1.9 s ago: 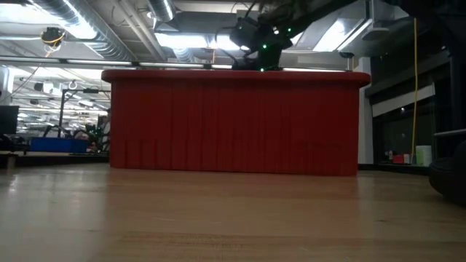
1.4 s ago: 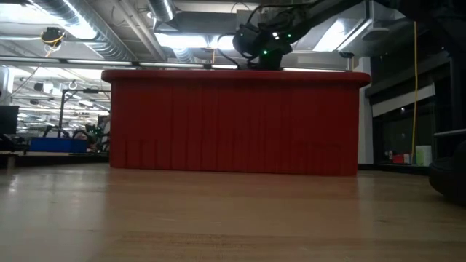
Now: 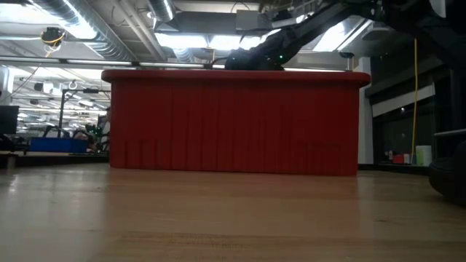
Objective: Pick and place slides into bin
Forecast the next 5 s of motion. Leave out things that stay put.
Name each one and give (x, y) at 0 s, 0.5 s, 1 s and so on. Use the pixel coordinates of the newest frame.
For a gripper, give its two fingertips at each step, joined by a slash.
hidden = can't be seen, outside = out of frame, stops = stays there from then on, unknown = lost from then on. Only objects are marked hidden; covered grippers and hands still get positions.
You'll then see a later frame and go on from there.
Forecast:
robot's right gripper: (259, 125)/(259, 125) (255, 129)/(255, 128) (246, 130)/(248, 129) (242, 131)/(243, 130) (239, 132)/(245, 129) (235, 130)/(242, 128) (234, 95)/(239, 95) (240, 38)/(240, 38) (233, 7)/(233, 8) outside outside

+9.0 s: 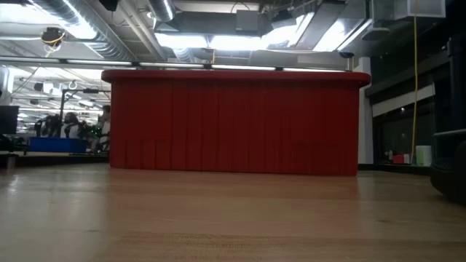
black slide sandal: (459, 173) (459, 163) (459, 152) (433, 109) (338, 19) (277, 8) (278, 5) (279, 1) (307, 26) (306, 43) (298, 49)
robot's right gripper: outside outside outside outside outside outside outside outside (318, 9)/(318, 9) (304, 45)/(305, 45) (293, 49)/(293, 49)

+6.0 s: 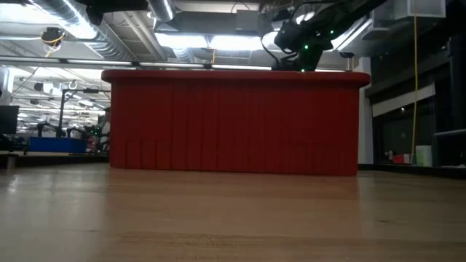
robot's right gripper: (290, 104)/(290, 104) (291, 121)/(291, 120) (287, 127)/(287, 127) (285, 131)/(285, 130) (285, 137)/(285, 136) (286, 141)/(286, 140) (283, 143)/(283, 141) (281, 136)/(281, 136) (281, 136)/(282, 133) (284, 137)/(285, 133) (279, 124)/(281, 121)

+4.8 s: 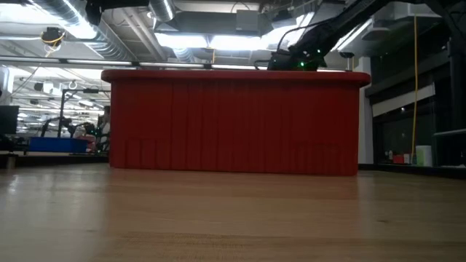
robot's left gripper: (148, 1)/(148, 1) (148, 1)/(148, 1) outside outside (107, 0)/(107, 0) (106, 15)/(106, 15) (111, 44)/(111, 44) (123, 58)/(123, 58) (128, 65)/(128, 65) stops
robot's right gripper: (284, 135)/(285, 132) (267, 97)/(271, 97) (251, 56)/(256, 64) (238, 39)/(238, 39) outside outside outside outside outside outside (407, 8)/(406, 9)

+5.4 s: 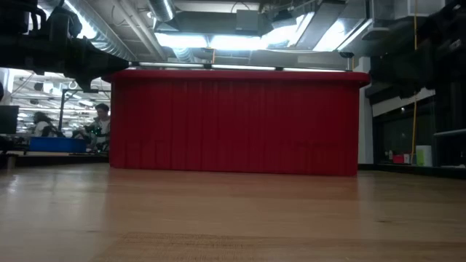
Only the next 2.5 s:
robot's right gripper: (368, 70)/(367, 71) (376, 54)/(374, 55) (381, 52)/(379, 53) stops

